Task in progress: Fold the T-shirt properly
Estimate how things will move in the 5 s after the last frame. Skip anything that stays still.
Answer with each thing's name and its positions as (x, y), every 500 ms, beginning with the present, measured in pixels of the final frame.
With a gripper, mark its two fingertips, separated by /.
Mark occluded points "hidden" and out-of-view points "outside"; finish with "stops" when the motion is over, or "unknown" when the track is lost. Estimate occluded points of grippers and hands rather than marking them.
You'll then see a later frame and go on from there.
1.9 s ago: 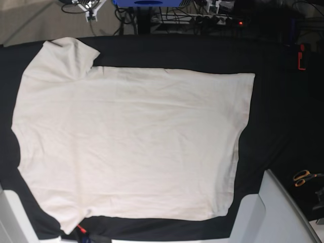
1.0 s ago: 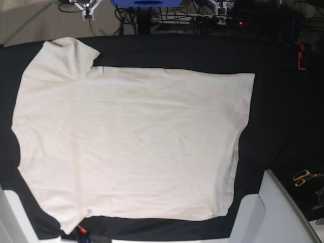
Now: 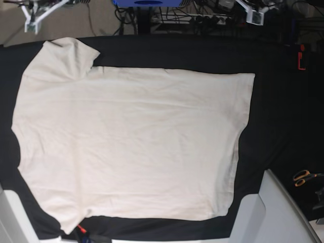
robot's left gripper: (242, 25)/(242, 25) (271, 59)/(267, 59) (275, 65)/(275, 65) (276, 62)/(276, 62) (268, 61)/(263, 62) (261, 67)/(255, 70) (258, 72)/(254, 76) (255, 80)/(251, 85) (239, 86)/(239, 86) (239, 82)/(239, 82) (237, 96)/(236, 96)
robot's right gripper: (48, 14)/(48, 14) (46, 63)/(36, 63) (37, 60)/(27, 54) (45, 60)/(35, 54) (50, 55)/(50, 55) (51, 55)/(50, 55) (48, 54)/(48, 54) (48, 54)/(48, 54) (48, 54)/(48, 54) (41, 61)/(40, 60) (31, 89)/(31, 88)

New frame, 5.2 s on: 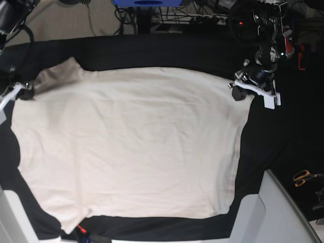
white T-shirt: (127, 143) (128, 148) (128, 154) (129, 160) (128, 161) (128, 163) stops
robot's left gripper: (237, 99)/(237, 100) (230, 112)/(230, 112) (232, 123)/(232, 123) (227, 133)/(227, 133) (228, 136)/(228, 136) (232, 147)/(231, 147) (232, 148)/(232, 148) (227, 155)/(227, 155) (279, 157)/(256, 166) (268, 102)/(249, 111) (260, 99)/(241, 108)
robot's right gripper: (31, 100)/(30, 100) (35, 119)/(35, 119) (36, 139)/(35, 139) (38, 148)/(37, 147) (37, 151)/(36, 151) (39, 154)/(38, 154) (40, 156)/(39, 155) (38, 161)/(36, 161) (14, 148)/(5, 140) (24, 114)/(22, 101) (20, 131)/(21, 119)

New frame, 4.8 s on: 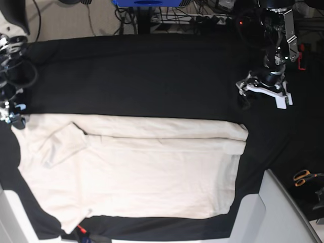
white T-shirt: (129, 165) (129, 165) (129, 165) (129, 166) (128, 165) (128, 157) (127, 139) (126, 120) (126, 107) (127, 107) (145, 103)
robot's left gripper: (262, 98)/(243, 108) (258, 100)/(239, 110) (244, 123)/(229, 138) (236, 129)/(221, 144) (231, 131)/(229, 133) (231, 127)/(230, 128) (236, 96)/(235, 97) (237, 70)/(236, 71) (242, 64)/(240, 65) (246, 66)/(243, 67) (284, 49)/(266, 57)
robot's right gripper: (20, 127)/(21, 114) (22, 125)/(22, 124) (22, 124)/(22, 123) (22, 123)/(22, 122) (22, 122)/(22, 122) (19, 119)/(19, 119) (11, 99)/(11, 98) (12, 75)/(12, 75) (14, 59)/(14, 59) (14, 63)/(12, 57) (8, 54)/(4, 43)

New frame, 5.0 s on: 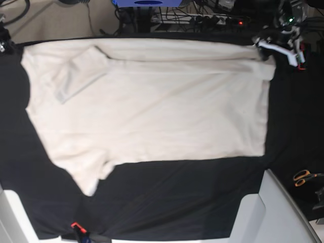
robot's left gripper: (284, 49)/(266, 57) (268, 61)/(249, 67) (273, 79)/(251, 84) (302, 87)/(282, 95) (308, 84)/(288, 92) stops
robot's right gripper: (8, 54)/(4, 43) (11, 65)/(3, 56) (30, 101)/(19, 95) (51, 146)/(39, 142) (62, 152)/(49, 150) (54, 148)/(54, 148) (53, 145)/(52, 145) (54, 126)/(54, 126) (60, 132)/(50, 131) (57, 140)/(44, 136) (59, 131)/(58, 131)

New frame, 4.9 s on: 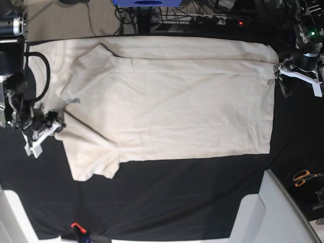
robot's left gripper: (308, 86)/(288, 94) (304, 108)/(286, 116) (289, 126)/(274, 137) (273, 122)/(256, 130) (275, 116)/(268, 120) (263, 120)/(263, 120) (254, 110)/(254, 110) (266, 93)/(266, 93) (293, 127)/(279, 134) (277, 132)/(256, 143) (271, 132)/(262, 137)
robot's right gripper: (61, 132)/(56, 130) (58, 133)/(58, 133) (60, 135)/(59, 135) (61, 136)/(60, 136) (60, 136)/(60, 136) (61, 133)/(60, 133) (60, 133)/(60, 133) (60, 133)/(60, 133) (62, 132)/(61, 132) (61, 129)/(61, 129) (61, 128)/(61, 128)

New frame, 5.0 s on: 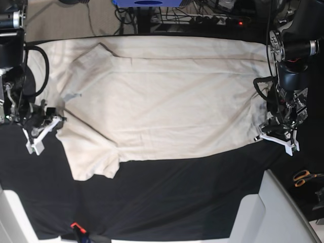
white T-shirt: (148, 99) (148, 99) (149, 101) (150, 103) (150, 103) (149, 102) (149, 101) (147, 96) (144, 87) (143, 82) (143, 82)
robot's left gripper: (271, 132)/(262, 137) (264, 136)/(263, 136) (262, 162)/(262, 162) (270, 170)/(269, 170) (271, 169)/(270, 169) (268, 155)/(267, 155) (268, 162)/(268, 162) (271, 138)/(271, 138) (269, 119)/(268, 119) (263, 105)/(262, 105) (264, 104)/(263, 104)
robot's right gripper: (61, 128)/(61, 128) (60, 129)/(60, 129) (58, 151)/(58, 151) (48, 161)/(47, 161) (45, 157)/(45, 157) (50, 150)/(50, 150) (47, 146)/(47, 146) (45, 129)/(45, 129) (43, 112)/(42, 112) (37, 130)/(23, 129) (76, 146)/(62, 147)

